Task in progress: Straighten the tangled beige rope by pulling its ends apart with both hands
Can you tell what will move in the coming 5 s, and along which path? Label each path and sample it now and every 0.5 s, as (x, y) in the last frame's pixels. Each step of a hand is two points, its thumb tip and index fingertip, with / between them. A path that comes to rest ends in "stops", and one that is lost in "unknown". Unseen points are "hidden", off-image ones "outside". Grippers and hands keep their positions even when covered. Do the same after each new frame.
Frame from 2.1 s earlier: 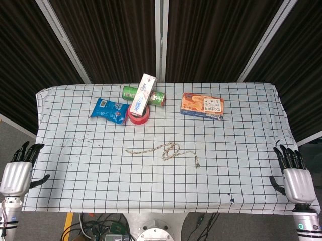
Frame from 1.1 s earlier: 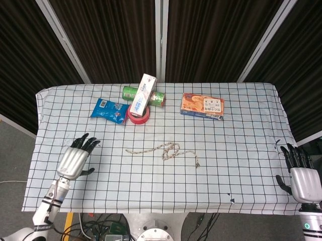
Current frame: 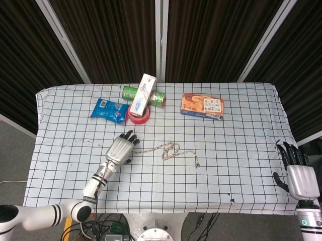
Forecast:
left robot hand: (130, 161)/(139, 142) (130, 157)/(136, 144) (134, 154)/(137, 146) (134, 153)/(137, 148) (135, 152)/(137, 148) (135, 152)/(137, 149) (135, 153)/(136, 150) (130, 150)/(132, 147) (127, 149)/(128, 146) (125, 149)/(126, 146) (123, 148)/(124, 145)
right robot hand: (275, 173)/(277, 145) (276, 172)/(279, 144) (274, 172)/(276, 144) (275, 172)/(277, 144) (276, 172)/(278, 144) (276, 172)/(278, 144) (275, 172)/(278, 144) (264, 173)/(264, 146) (229, 168)/(230, 142) (205, 162)/(207, 136) (196, 164)/(197, 137)

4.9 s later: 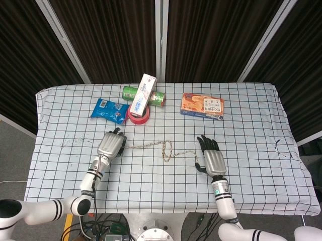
left robot hand: (123, 148)/(124, 146) (123, 148)/(123, 145) (123, 148)/(124, 146) (123, 148)/(123, 146) (123, 148)/(124, 146) (123, 148)/(123, 146) (122, 148)/(123, 146) (122, 148)/(123, 146) (122, 148)/(122, 145) (118, 147)/(118, 144) (111, 146)/(112, 143)
right robot hand: (196, 164)/(198, 137) (197, 163)/(198, 137) (200, 161)/(201, 136) (200, 160)/(201, 140) (200, 159)/(199, 150) (200, 157)/(199, 153) (200, 156)/(199, 154) (202, 156)/(201, 154) (204, 156)/(204, 153) (210, 156)/(209, 154) (218, 157)/(217, 155)

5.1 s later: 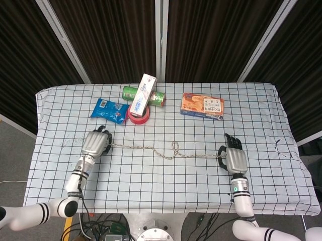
left robot hand: (110, 146)/(110, 143) (100, 147)/(100, 145) (90, 147)/(90, 145) (90, 149)/(90, 146) (90, 150)/(90, 148) (90, 152)/(90, 149) (90, 152)/(90, 149) (88, 148)/(89, 143) (88, 143)/(88, 134) (82, 145)/(81, 134) (66, 160)/(62, 141)
right robot hand: (220, 158)/(219, 155) (232, 156)/(232, 153) (242, 158)/(242, 155) (242, 160)/(242, 158) (242, 161)/(242, 159) (242, 161)/(242, 159) (242, 160)/(241, 158) (242, 160)/(241, 158) (242, 162)/(242, 159) (251, 166)/(256, 142) (268, 177)/(276, 149)

